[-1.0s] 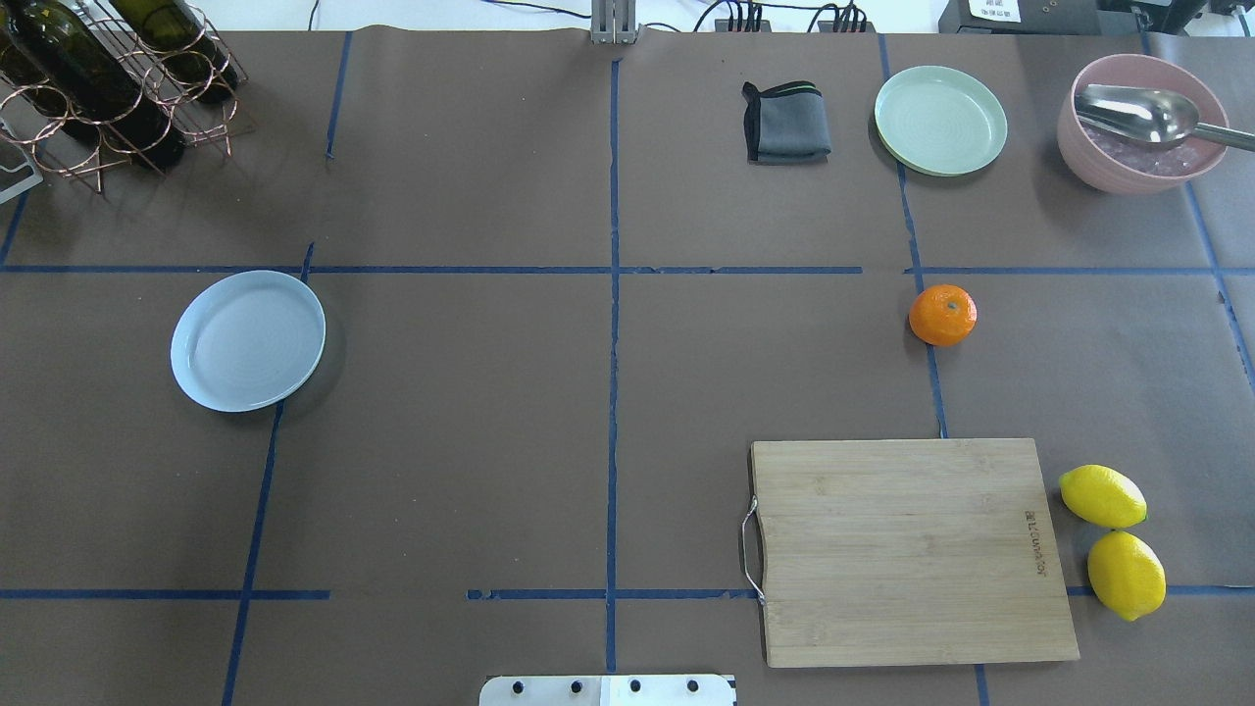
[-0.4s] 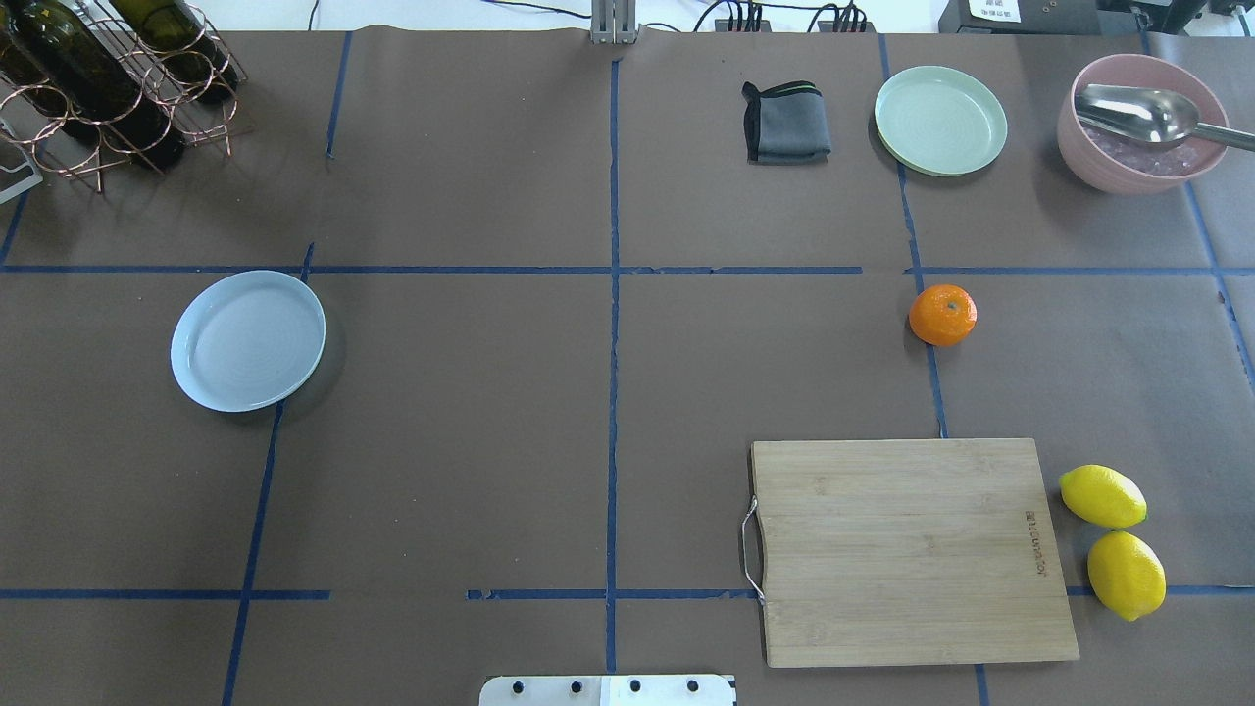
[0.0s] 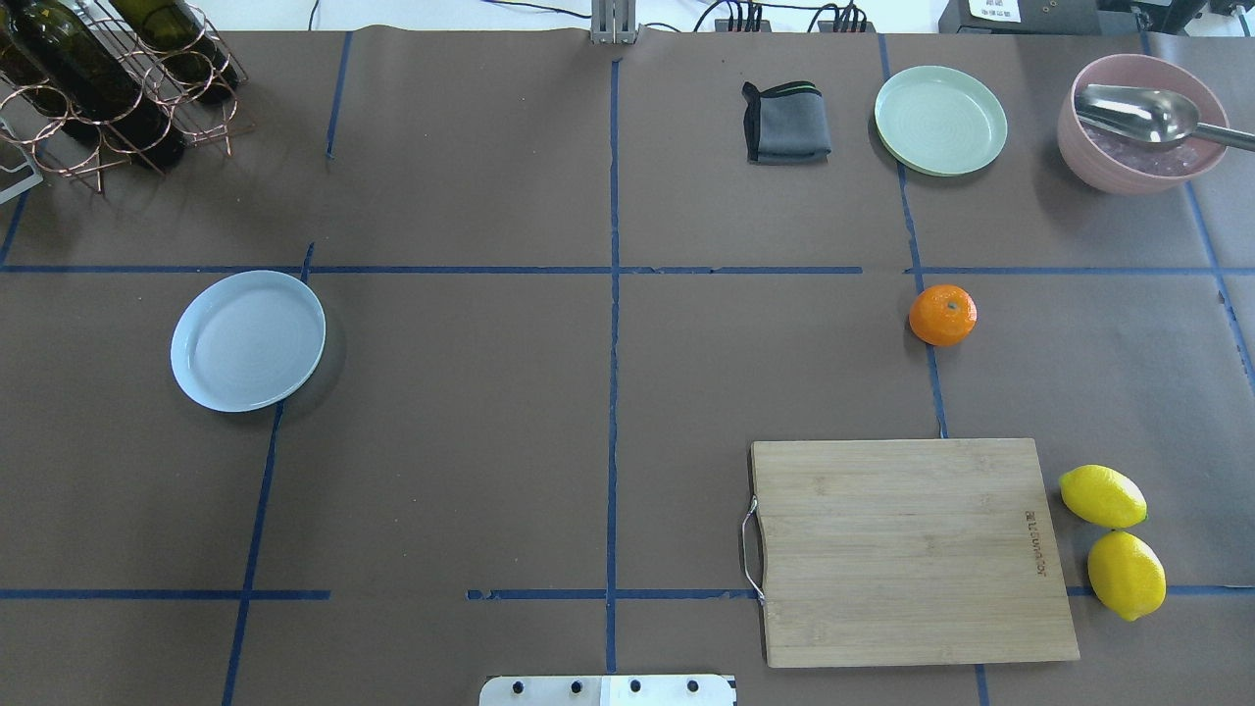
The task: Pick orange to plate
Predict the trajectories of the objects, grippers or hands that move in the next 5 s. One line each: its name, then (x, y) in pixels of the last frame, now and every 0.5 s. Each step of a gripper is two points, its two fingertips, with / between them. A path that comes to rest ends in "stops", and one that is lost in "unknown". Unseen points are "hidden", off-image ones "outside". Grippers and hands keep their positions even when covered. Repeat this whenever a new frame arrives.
light blue plate: (247, 341) (247, 341) (247, 341) (247, 341) (247, 341) (260, 340) (274, 340) (340, 307) (523, 306) (618, 333) (622, 336)
robot's left gripper: outside outside outside (24, 286)/(86, 298) (126, 332)/(168, 331) (172, 340)/(208, 339) (201, 338)/(202, 338) (268, 301)/(270, 301) (462, 309)/(464, 309) (546, 335)/(548, 334) (520, 338)/(564, 331)

